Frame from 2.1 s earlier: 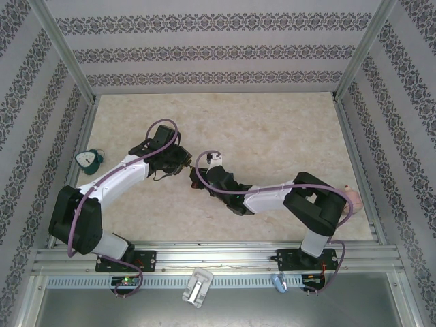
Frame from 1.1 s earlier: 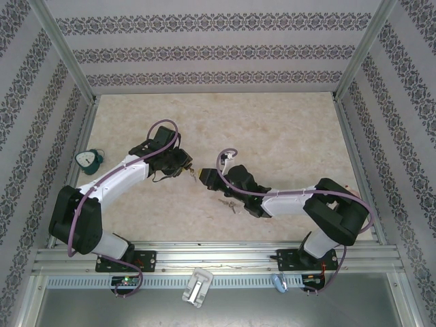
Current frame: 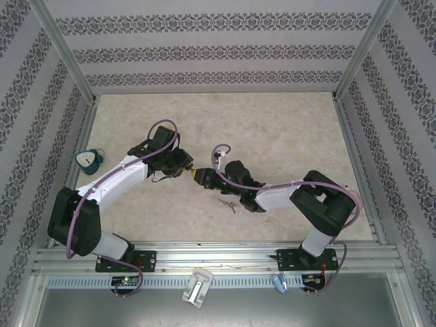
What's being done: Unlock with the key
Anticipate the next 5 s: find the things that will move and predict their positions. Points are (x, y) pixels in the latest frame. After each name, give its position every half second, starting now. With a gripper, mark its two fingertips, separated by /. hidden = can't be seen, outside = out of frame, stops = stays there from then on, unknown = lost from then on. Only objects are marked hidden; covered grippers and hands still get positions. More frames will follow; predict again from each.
black padlock: (187, 166) (187, 166) (187, 165) (186, 165) (188, 167) (190, 166) (194, 164) (195, 162) (195, 161) (195, 157) (195, 149)
small keys on a ring: (192, 172) (192, 172) (192, 172) (191, 172) (193, 175) (195, 174) (198, 173) (199, 171) (199, 171) (199, 168) (199, 161)
robot's left gripper: (187, 167)/(190, 163) (187, 167)/(190, 163) (187, 166)/(190, 162) (186, 166)/(189, 162) (187, 169)/(191, 165) (191, 167)/(194, 164) (194, 165)/(197, 161) (196, 162)/(199, 159) (196, 163)/(199, 160) (197, 158)/(199, 155) (197, 152)/(199, 149)
robot's right gripper: (193, 173)/(196, 173) (195, 172)/(196, 172) (193, 170)/(194, 170) (192, 169)/(192, 169) (199, 173)/(202, 174) (203, 171)/(207, 171) (199, 169)/(203, 169) (198, 169)/(202, 169) (199, 166)/(200, 167) (200, 162)/(200, 162) (200, 156)/(200, 156)

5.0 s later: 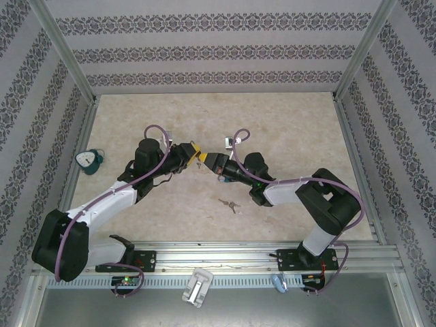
black padlock: (195, 149) (194, 153) (192, 162) (191, 165) (191, 165) (191, 164) (197, 161) (196, 161) (195, 162) stops
small keys on a ring: (199, 161) (198, 163) (196, 170) (196, 172) (197, 171) (197, 171) (201, 172) (202, 171) (202, 173) stops
robot's left gripper: (197, 153)/(199, 150) (196, 154)/(198, 151) (191, 166)/(194, 162) (191, 166)/(194, 162) (193, 167)/(195, 163) (194, 166)/(196, 162) (190, 166)/(195, 157) (172, 159)/(180, 150) (176, 162)/(186, 156) (176, 165)/(186, 159) (181, 150)/(189, 145)
robot's right gripper: (200, 157)/(200, 157) (200, 158)/(202, 159) (203, 163)/(209, 163) (196, 168)/(203, 167) (193, 170)/(200, 168) (193, 167)/(198, 166) (197, 167)/(198, 166) (201, 163)/(202, 162) (198, 166)/(199, 166) (198, 167)/(198, 167) (197, 169)/(198, 169)

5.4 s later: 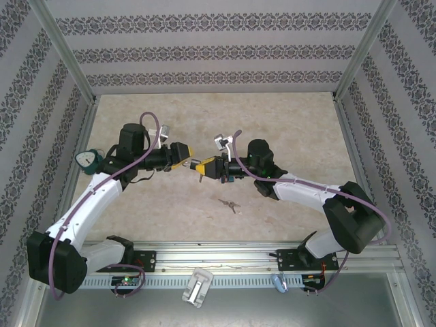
black padlock: (193, 164) (193, 163) (193, 162) (193, 162) (193, 162) (188, 164) (180, 168) (175, 170) (179, 170) (185, 172) (185, 172)
small keys on a ring: (201, 175) (201, 174) (200, 173) (200, 172) (200, 172) (194, 173) (186, 174) (180, 175) (187, 178) (196, 177) (196, 177)
robot's left gripper: (186, 159)/(193, 154) (185, 159)/(192, 155) (187, 153)/(194, 149) (189, 156)/(194, 154) (175, 154)/(184, 150) (169, 159)/(178, 154) (170, 163)/(179, 157) (171, 163)/(180, 156) (173, 163)/(180, 157) (172, 164)/(180, 158) (171, 169)/(179, 162)
robot's right gripper: (197, 168)/(197, 167) (198, 163)/(199, 163) (197, 165)/(197, 165) (198, 164)/(198, 163) (198, 163)/(198, 163) (188, 165)/(188, 165) (174, 169)/(174, 169) (176, 171)/(177, 172) (180, 171)/(184, 173) (195, 171)/(203, 173) (211, 165)/(218, 166)

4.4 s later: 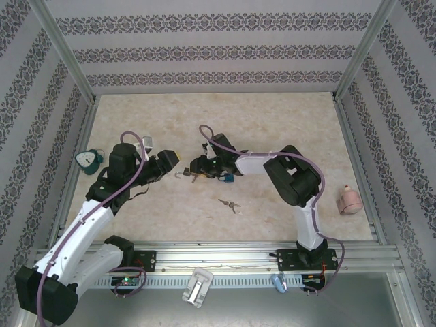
larger silver keys on a ring: (230, 205) (230, 205) (230, 205) (230, 205) (230, 205) hidden hidden hidden hidden (215, 181) (212, 180)
robot's left gripper: (172, 164)/(180, 157) (171, 167)/(179, 160) (172, 181)/(180, 173) (178, 190)/(185, 182) (178, 190)/(185, 182) (176, 188)/(184, 180) (176, 188)/(183, 180) (174, 188)/(181, 180) (174, 172)/(181, 166) (186, 166)/(189, 163) (199, 166)/(204, 165)
robot's right gripper: (191, 170)/(197, 172) (206, 166)/(213, 168) (224, 172)/(231, 172) (223, 195)/(230, 192) (224, 206)/(232, 202) (223, 205)/(230, 200) (225, 199)/(225, 199) (227, 199)/(227, 199) (222, 182)/(223, 182) (216, 180)/(216, 180) (212, 180)/(212, 179)

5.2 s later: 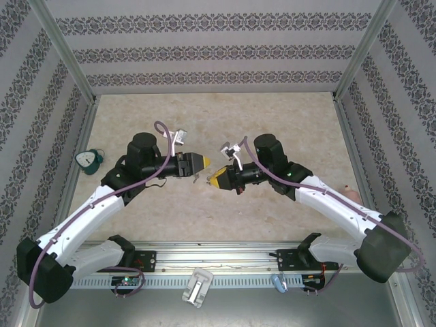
larger silver keys on a ring: (210, 180) (210, 181) (209, 182) (207, 177) (196, 169) (198, 159) (200, 158) (200, 158) (198, 158) (199, 157) (204, 154)
robot's left gripper: (204, 162)/(209, 162) (212, 170)/(216, 171) (215, 174)/(216, 174) (208, 163)/(208, 163) (194, 157)/(194, 157) (195, 147)/(195, 147) (197, 146)/(197, 146) (197, 146)/(197, 146) (196, 146)/(196, 146) (194, 145)/(194, 145) (180, 145)/(185, 143)
robot's right gripper: (211, 181)/(211, 181) (210, 183)/(210, 183) (210, 184)/(210, 184) (218, 176)/(221, 173) (222, 156)/(227, 156) (208, 151)/(211, 151) (203, 149)/(204, 148) (199, 153)/(200, 152) (199, 153)/(199, 153) (197, 157)/(197, 157) (204, 153)/(204, 153)

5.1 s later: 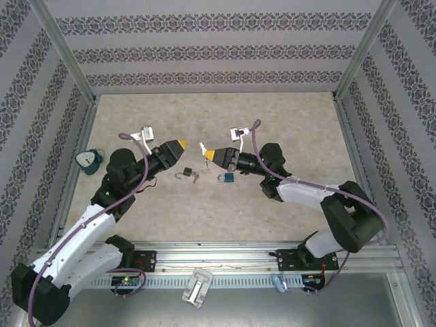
larger silver keys on a ring: (205, 154) (205, 166) (205, 169) (204, 164) (204, 163) (203, 162) (202, 163) (202, 163) (208, 160) (232, 155) (263, 166)
robot's left gripper: (180, 145)/(185, 142) (196, 156)/(201, 154) (200, 160)/(202, 159) (201, 157)/(201, 157) (200, 154)/(200, 154) (200, 155)/(200, 155) (200, 155)/(200, 155) (199, 153)/(199, 153) (194, 154)/(199, 151) (194, 161)/(204, 155) (218, 158)/(230, 153)
robot's right gripper: (205, 154)/(205, 154) (206, 165)/(206, 165) (205, 168)/(205, 168) (208, 162)/(209, 161) (209, 155)/(211, 154) (204, 160)/(205, 158) (202, 160)/(203, 160) (202, 160)/(202, 160) (206, 157)/(206, 157) (236, 155)/(236, 155) (264, 164)/(264, 164)

